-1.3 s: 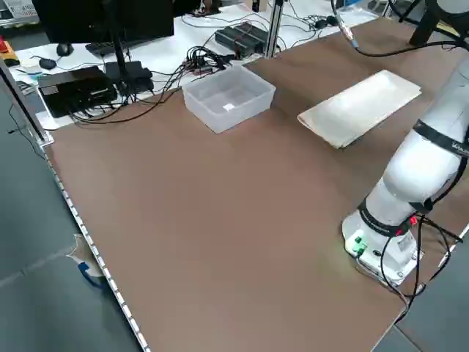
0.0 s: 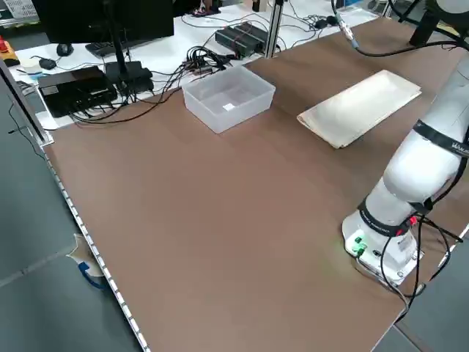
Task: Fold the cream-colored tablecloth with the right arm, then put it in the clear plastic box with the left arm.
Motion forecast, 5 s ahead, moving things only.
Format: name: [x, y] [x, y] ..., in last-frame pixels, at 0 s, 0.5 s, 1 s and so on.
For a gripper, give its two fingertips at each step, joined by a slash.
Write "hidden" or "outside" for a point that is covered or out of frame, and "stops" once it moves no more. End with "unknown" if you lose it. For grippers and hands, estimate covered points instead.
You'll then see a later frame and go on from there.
black robot gripper: outside outside outside [402, 23]/[412, 25] [396, 41]/[407, 44] [395, 52]/[405, 54] [393, 63]/[404, 63] [393, 72]/[403, 72] [396, 78]/[405, 78] stops

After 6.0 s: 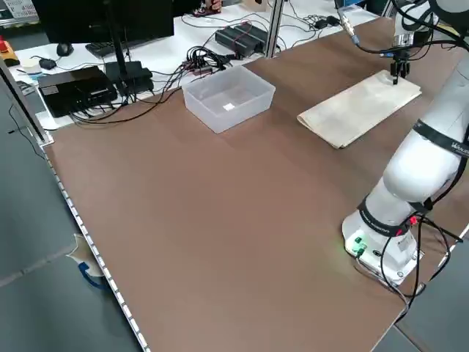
cream-colored tablecloth: [359, 108] [359, 108] [359, 108] [360, 107] [362, 105] [363, 101] [367, 95] [370, 89] [371, 85] stops
black robot gripper: [395, 84]/[404, 78] [396, 85]/[404, 78] [397, 85]/[401, 80] [397, 84]/[399, 80] [398, 77]/[400, 73] [399, 70]/[401, 66] [402, 60]/[404, 56] [405, 50]/[408, 46] [407, 43]/[410, 39] stops

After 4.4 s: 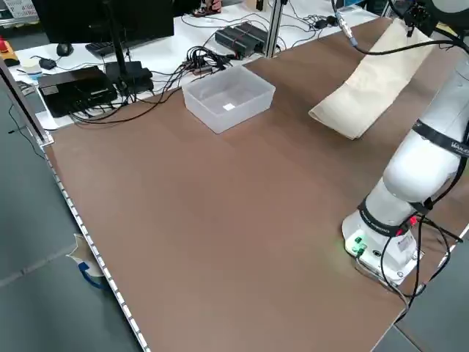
cream-colored tablecloth: [372, 82] [372, 82] [372, 82] [371, 82] [369, 85] [367, 87] [364, 89] [360, 92] [359, 94] [357, 97] [356, 99]
black robot gripper: [409, 37]/[411, 34] [408, 39]/[411, 35] [408, 40]/[410, 37] [405, 43]/[407, 39] [398, 47]/[400, 43] [393, 54]/[395, 51] [388, 60]/[390, 57] [382, 66]/[384, 62] [378, 70]/[381, 67] [375, 75]/[377, 71] [373, 79]/[375, 76]

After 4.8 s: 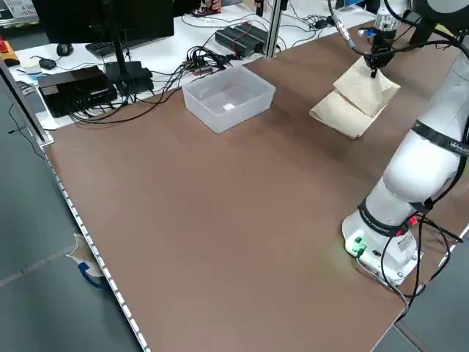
cream-colored tablecloth: [356, 98] [355, 99] [354, 101] [352, 101] [350, 103] [349, 109] stops
black robot gripper: [373, 78]/[375, 74] [372, 82]/[374, 78] [371, 86]/[373, 82] [369, 87]/[371, 83] [366, 86]/[370, 82] [363, 85]/[372, 83] [361, 80]/[370, 78] [346, 76]/[357, 71] [322, 72]/[338, 63] [299, 68]/[318, 54] [306, 90]/[322, 76]

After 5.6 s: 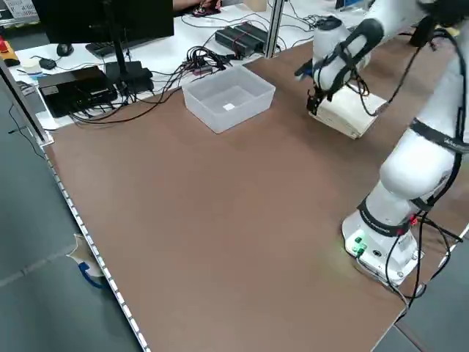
cream-colored tablecloth: [349, 109] [349, 109] [349, 109] [349, 109] [349, 109] [350, 108] [350, 107] [344, 111] [337, 114] [331, 115] [325, 115]
black robot gripper: [314, 116]/[327, 103] [316, 120]/[327, 106] [318, 124]/[327, 110] [319, 122]/[325, 113] [320, 120]/[322, 115] [320, 115]/[322, 111] [320, 112]/[322, 109] [316, 102]/[319, 99] [313, 92]/[315, 89] [308, 93]/[310, 89] [303, 94]/[305, 90]

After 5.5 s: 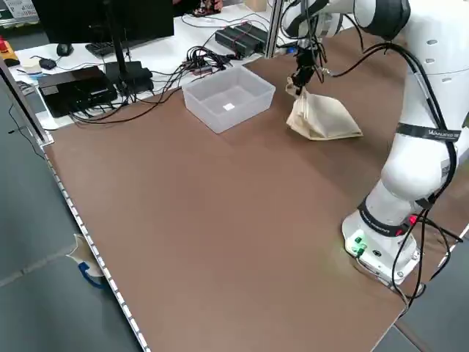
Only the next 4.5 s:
cream-colored tablecloth: [320, 116] [326, 114] [332, 112] [337, 111] stops
black robot gripper: [298, 95]/[300, 91] [312, 94]/[314, 90] [326, 94]/[328, 90] [338, 94]/[340, 90] [341, 99]/[344, 94] [341, 94]/[347, 89] [339, 83]/[350, 76] [341, 73]/[354, 67] [337, 69]/[354, 63] [332, 70]/[351, 63]

